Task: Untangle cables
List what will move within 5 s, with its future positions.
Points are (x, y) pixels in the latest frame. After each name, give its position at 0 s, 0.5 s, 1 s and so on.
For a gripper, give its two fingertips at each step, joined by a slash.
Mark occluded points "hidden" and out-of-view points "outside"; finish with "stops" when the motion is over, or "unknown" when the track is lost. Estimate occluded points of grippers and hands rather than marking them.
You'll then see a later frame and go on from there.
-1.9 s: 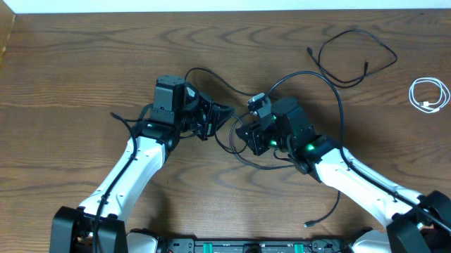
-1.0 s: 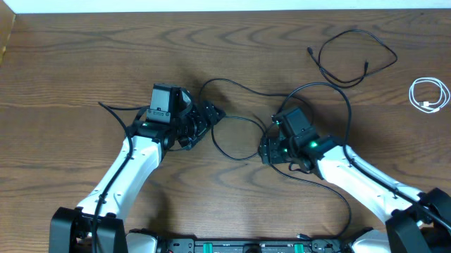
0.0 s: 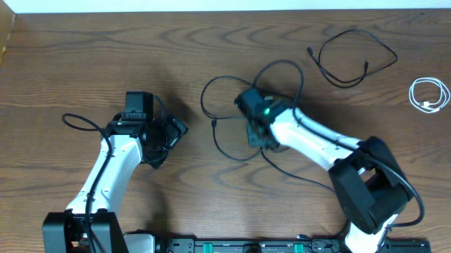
long black USB cable: (271, 141) (300, 139) (315, 139) (312, 140) (302, 134) (285, 121) (274, 108) (273, 110) (275, 118) (273, 115) (271, 115)
robot's right gripper: (265, 135)/(265, 135) (311, 107)/(311, 107) (291, 150)/(291, 150) (285, 167)/(306, 162) (290, 163)/(296, 162) (275, 130)/(275, 130) (258, 61)/(258, 61) (264, 110)/(268, 109) (261, 131)/(282, 129) (243, 147)/(269, 131) (250, 144)/(256, 139)

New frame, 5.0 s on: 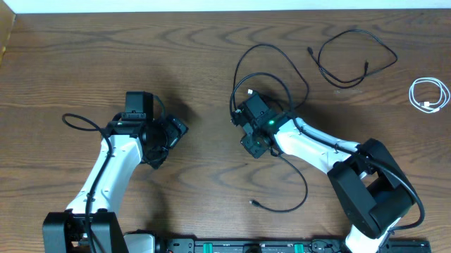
long black USB cable: (271, 115) (261, 117) (247, 123) (245, 143) (246, 158) (259, 150) (273, 141) (295, 129) (342, 124) (395, 111) (414, 105)
robot's right gripper: (250, 144)/(256, 139) (254, 141)/(254, 141) (248, 97)/(248, 97) (248, 118)/(248, 118) (227, 174)/(227, 174) (223, 202)/(232, 185) (230, 195)/(230, 195) (286, 143)/(286, 143) (373, 120)/(373, 120) (421, 111)/(421, 111) outside

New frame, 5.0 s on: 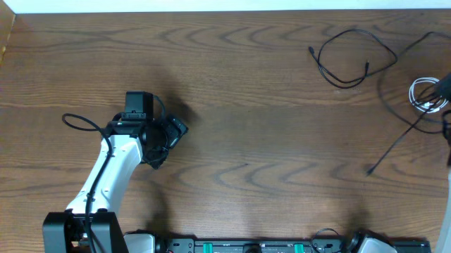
long black USB cable: (414, 105) (416, 124) (412, 128) (413, 128) (410, 128) (377, 128) (363, 137) (377, 126) (376, 132) (375, 138) (374, 139)
robot's right gripper: outside outside outside outside outside (385, 57)/(385, 57) (340, 93)/(340, 93) (400, 102)/(400, 102) (405, 119)/(432, 147) (437, 106)/outside (430, 114)/outside

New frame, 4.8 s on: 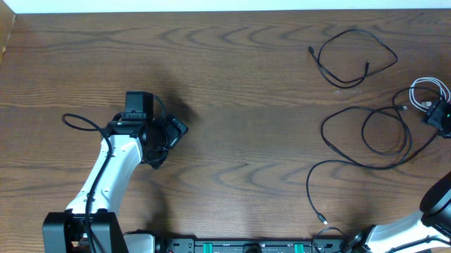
long black USB cable: (375, 139) (373, 140) (369, 141) (362, 146) (363, 148) (366, 147) (366, 147) (365, 147) (364, 147) (380, 144) (395, 137)
robot's right gripper: (431, 115)/outside (431, 119)/(442, 124) (444, 126)/(444, 126) (447, 135)/(449, 137) (386, 122)/(401, 135) (285, 170)/(304, 168) (271, 210)/(288, 203) (270, 220)/(289, 218) (259, 217)/(259, 217) (295, 177)/(295, 177) (360, 142)/(360, 142)

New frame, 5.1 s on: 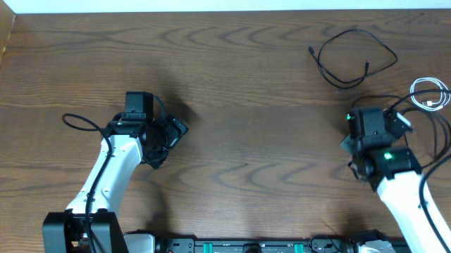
robot's right gripper: (367, 141)/(367, 141) (348, 130)/(377, 153) (343, 89)/(375, 107) (340, 104)/(378, 111) (341, 121)/(381, 129) (340, 119)/(380, 123) (343, 139)/(383, 140) (339, 141)/(377, 140) (332, 141)/(368, 141) (332, 142)/(370, 139) (333, 142)/(372, 139)

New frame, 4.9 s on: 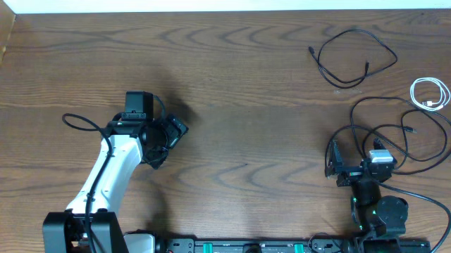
robot's left gripper: (165, 155)/(184, 131) (163, 152)/(182, 128) (153, 136)/(173, 113) (134, 147)/(155, 135) (128, 160)/(150, 153) (124, 170)/(154, 170) (106, 177)/(143, 180) (118, 142)/(156, 144) (129, 140)/(162, 138) (125, 142)/(160, 139) (129, 145)/(163, 142)

